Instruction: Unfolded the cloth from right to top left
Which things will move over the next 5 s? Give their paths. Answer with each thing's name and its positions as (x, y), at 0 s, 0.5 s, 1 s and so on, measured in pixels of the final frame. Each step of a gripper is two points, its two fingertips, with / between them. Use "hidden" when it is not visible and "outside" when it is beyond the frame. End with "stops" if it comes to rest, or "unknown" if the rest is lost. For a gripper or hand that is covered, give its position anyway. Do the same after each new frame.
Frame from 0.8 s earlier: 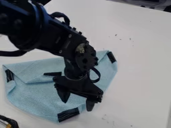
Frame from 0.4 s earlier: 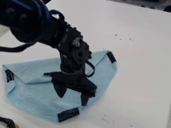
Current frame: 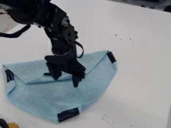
light blue cloth: (59, 84) (59, 84) (59, 84) (57, 86) stops
black robot gripper: (56, 80)/(76, 87) (49, 69)/(67, 76) (45, 68)/(61, 73) (43, 73)/(57, 77) (45, 77)/(55, 80) (45, 78)/(57, 82) (42, 80)/(60, 85) (44, 80)/(58, 84) (46, 79)/(56, 83) (48, 79)/(54, 81) (50, 76)/(57, 78)

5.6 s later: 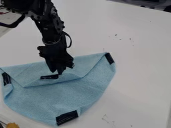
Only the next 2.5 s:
light blue cloth: (56, 87) (56, 87) (56, 87) (56, 86) (56, 86) (57, 81)
black robot gripper: (53, 72)/(60, 75) (49, 76)/(62, 80) (48, 79)/(61, 82) (51, 78)/(58, 80) (56, 63)/(59, 65) (62, 45)/(64, 46)

